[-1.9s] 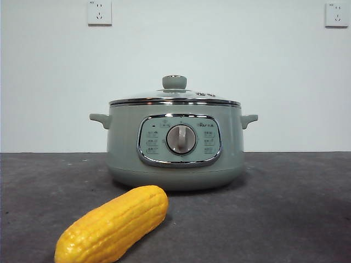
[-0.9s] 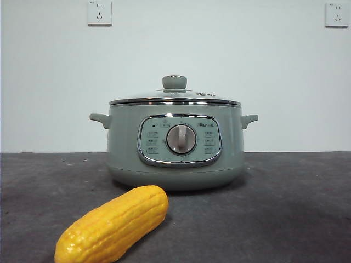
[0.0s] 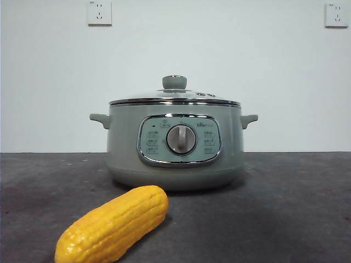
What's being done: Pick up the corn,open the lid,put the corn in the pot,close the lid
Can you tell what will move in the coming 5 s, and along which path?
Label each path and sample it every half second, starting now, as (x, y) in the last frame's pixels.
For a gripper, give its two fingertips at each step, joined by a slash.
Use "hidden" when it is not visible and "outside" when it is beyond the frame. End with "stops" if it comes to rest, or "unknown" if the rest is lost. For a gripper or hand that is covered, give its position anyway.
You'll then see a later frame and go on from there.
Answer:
yellow corn cob: (112, 226) (112, 226) (112, 226) (112, 226) (113, 226) (128, 227) (169, 146) hidden hidden hidden hidden
left gripper: outside outside outside outside outside (1, 9)/(5, 4) (14, 19)/(19, 14) (76, 28)/(82, 21) (131, 54)/(154, 44) (157, 81)/(191, 72) (163, 88)/(189, 82)
right gripper: outside outside (297, 67)/(302, 71) (134, 106)/(182, 129) (107, 184)/(193, 201) (108, 229)/(182, 238) (146, 149)/(191, 147) outside outside outside outside

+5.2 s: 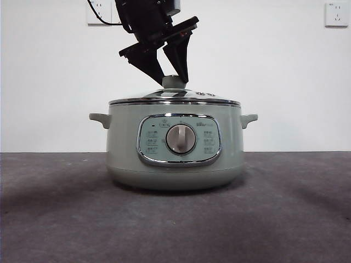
glass pot lid with knob: (175, 92) (174, 90) (160, 69) (113, 57) (54, 53) (35, 53) (47, 52) (67, 51) (132, 44) (160, 67) (172, 89)
left gripper: (165, 87)/(186, 83) (164, 85)/(186, 81) (152, 58)/(173, 54) (108, 44)/(128, 42) (48, 38)/(69, 39) (29, 39)/(51, 39) (42, 38)/(63, 38) (62, 36)/(83, 35) (122, 28)/(146, 25) (150, 52)/(174, 49) (163, 81)/(185, 77)
right gripper: outside outside outside outside (171, 32)/(197, 35) (162, 112)/(179, 114) (178, 89)/(196, 91) (202, 23)/(221, 26) outside outside outside

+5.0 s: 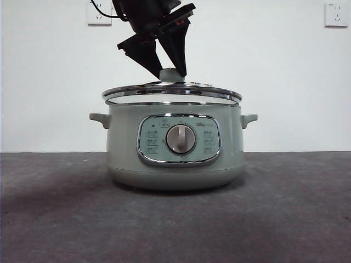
left gripper: (162, 81)/(185, 77) (168, 84)/(190, 80) (165, 87)/(186, 83) (163, 89)/(188, 83) outside outside outside outside outside outside outside

